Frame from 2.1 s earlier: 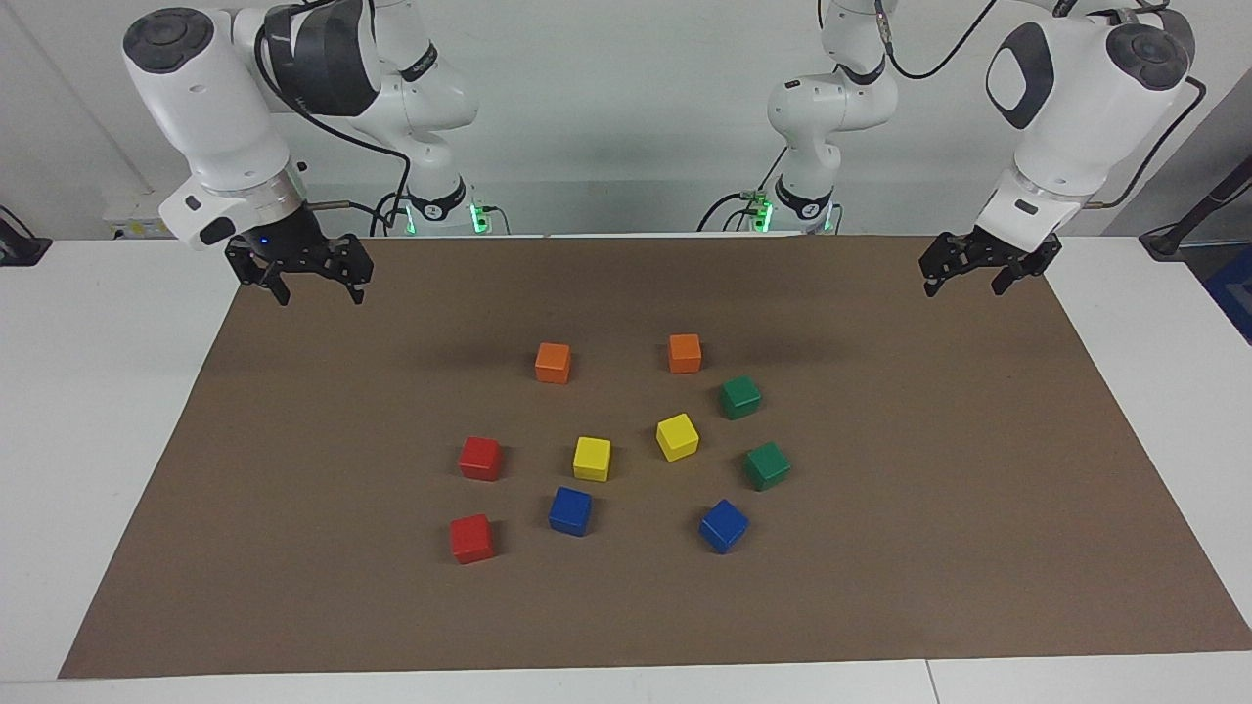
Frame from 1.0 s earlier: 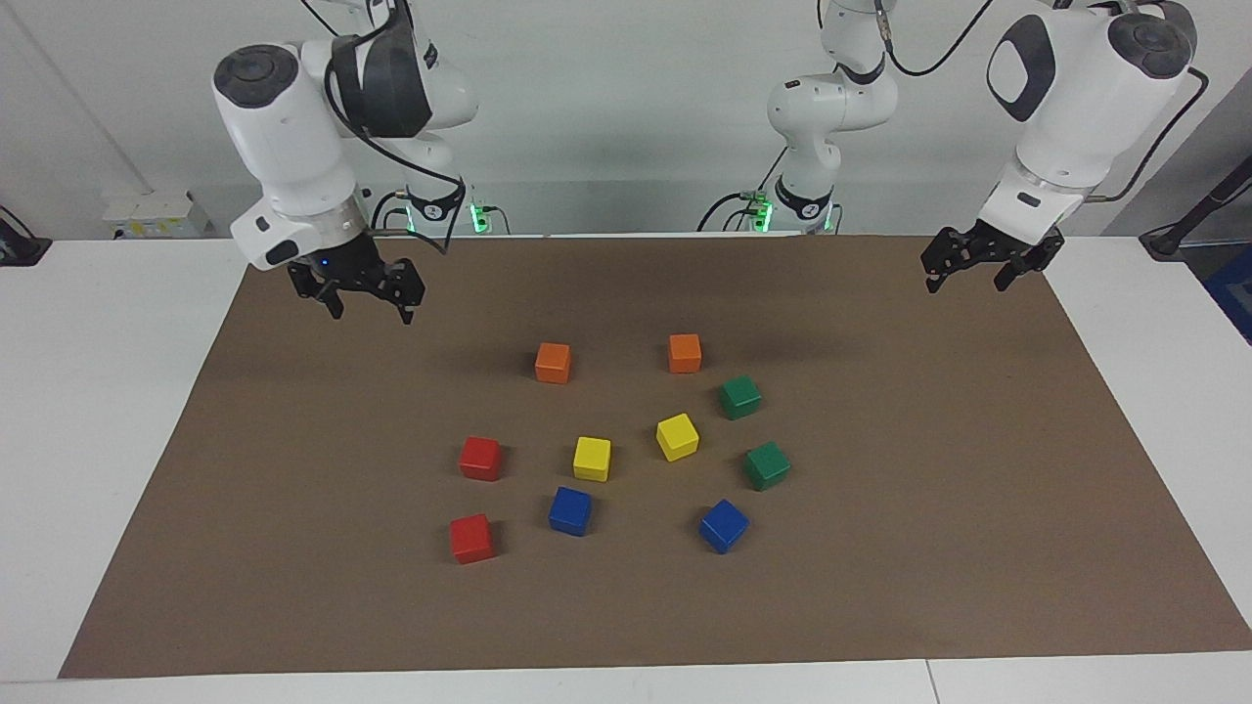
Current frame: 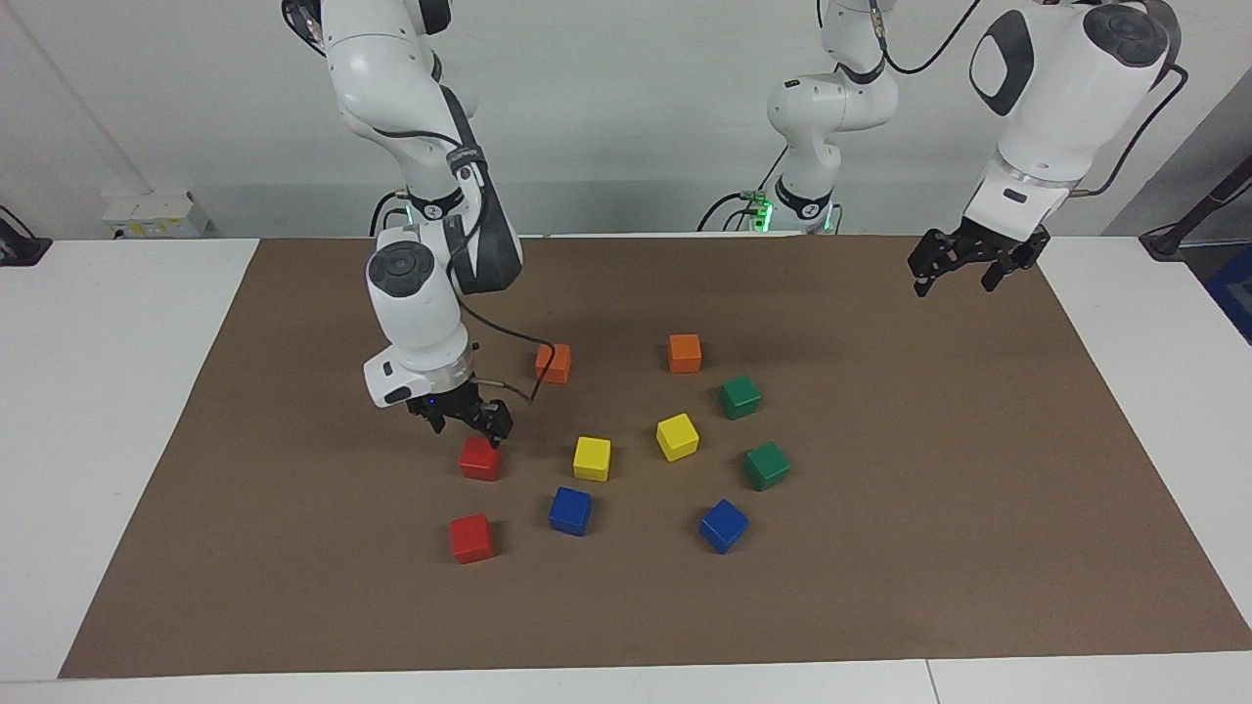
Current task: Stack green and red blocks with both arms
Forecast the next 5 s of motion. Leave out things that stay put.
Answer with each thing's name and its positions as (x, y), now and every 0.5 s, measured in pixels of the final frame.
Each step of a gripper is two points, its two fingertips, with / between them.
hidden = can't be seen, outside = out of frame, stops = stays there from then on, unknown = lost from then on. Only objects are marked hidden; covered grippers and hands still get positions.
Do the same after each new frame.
red block: (479, 460) (479, 460) (470, 460) (432, 449) (344, 419) (338, 427) stops
green block: (739, 397) (739, 397) (739, 397) (741, 397) (749, 395) (857, 407) (871, 407) stops
robot's left gripper: (910, 296)/(972, 289) (762, 385)/(815, 373) (720, 407)/(767, 392) (723, 415)/(755, 399) (763, 412)/(791, 405) (857, 419)/(886, 416) (854, 416)/(883, 414) (858, 417)/(909, 414) (779, 448)/(830, 434) (752, 476)/(800, 456) (736, 486)/(779, 462)
robot's right gripper: (445, 433)/(496, 448) (453, 453)/(503, 466) (466, 464)/(495, 472) (411, 451)/(444, 452) (322, 427)/(355, 424) (324, 433)/(357, 429) (308, 433)/(366, 426) (362, 459)/(426, 450) (427, 514)/(490, 507) (442, 538)/(503, 533) (440, 549)/(501, 544)

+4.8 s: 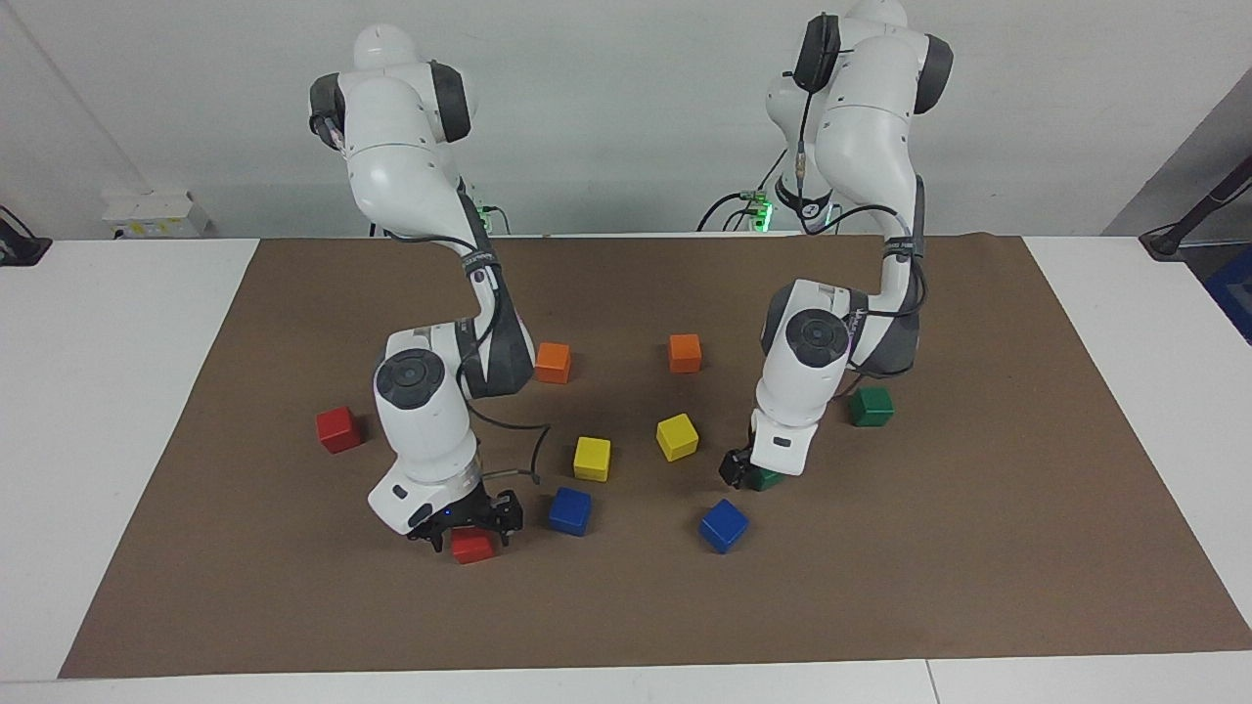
red block: (469, 538) (468, 541) (448, 534) (356, 456) (327, 428) stops
green block: (765, 465) (773, 462) (879, 418) (886, 406) (889, 400) stops
robot's left gripper: (740, 485)/(784, 461) (748, 483)/(778, 465) (860, 426)/(890, 418) (873, 406)/(904, 405) (874, 403)/(905, 403) (870, 399)/(901, 399) (867, 398)/(898, 398) (856, 396)/(908, 395) (897, 348)/(956, 345) (909, 297)/(971, 294) (905, 297)/(967, 294)
robot's right gripper: (440, 546)/(501, 541) (451, 555)/(492, 552) (434, 550)/(471, 548) (326, 467)/(363, 461) (311, 442)/(346, 432) (309, 442)/(344, 431) (311, 439)/(346, 429) (303, 437)/(359, 420) (286, 428)/(348, 408) (271, 335)/(338, 321) (270, 303)/(339, 290)

